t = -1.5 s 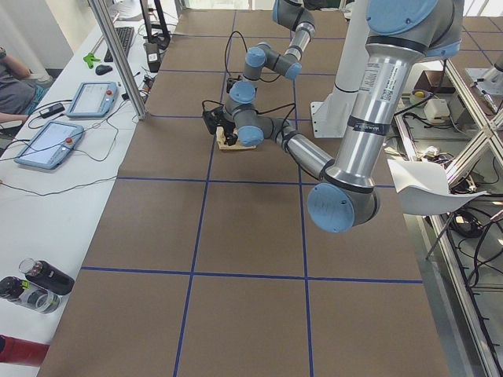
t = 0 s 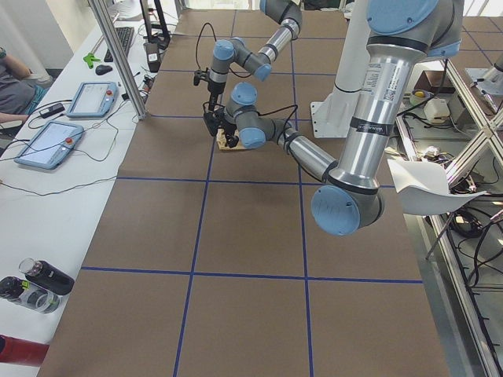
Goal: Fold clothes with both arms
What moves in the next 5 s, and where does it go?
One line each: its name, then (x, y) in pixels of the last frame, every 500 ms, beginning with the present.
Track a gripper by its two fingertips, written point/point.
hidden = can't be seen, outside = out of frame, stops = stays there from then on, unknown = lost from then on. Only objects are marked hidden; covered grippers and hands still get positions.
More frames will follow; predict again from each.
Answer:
robot's left gripper: (226, 145)/(218, 127) (224, 146)/(216, 128) (223, 147)/(215, 128) (224, 150)/(216, 131) (223, 150)/(215, 131) (213, 156)/(210, 137) (195, 174)/(195, 153) (186, 188)/(189, 168) (182, 210)/(188, 191) (172, 241)/(186, 221) (196, 262)/(209, 237)
robot's right gripper: (210, 115)/(211, 111) (231, 122)/(231, 118) (240, 129)/(239, 126) (227, 130)/(227, 127) (211, 124)/(211, 122) (204, 106)/(205, 97) (212, 75)/(214, 64) (214, 56)/(218, 46) (217, 43)/(220, 34) (229, 30)/(228, 22) (238, 10)/(237, 4)

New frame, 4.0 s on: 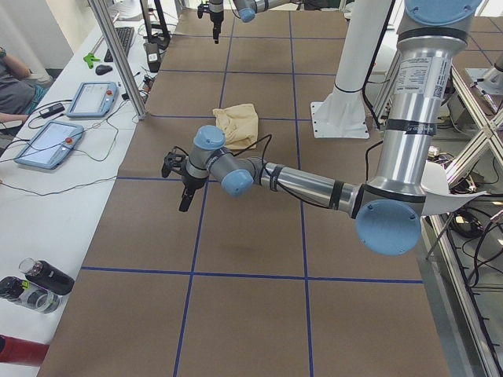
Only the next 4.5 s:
robot's left gripper: (182, 210)/(188, 190) (172, 240)/(186, 221) (196, 261)/(209, 237) (210, 275)/(221, 249) (217, 279)/(227, 253) (220, 278)/(229, 251) (222, 278)/(229, 251) (223, 275)/(225, 248) stops
robot's right gripper: (217, 43)/(220, 34) (228, 30)/(228, 22) (238, 10)/(237, 4) (248, 6)/outside (253, 8)/(252, 2) stops

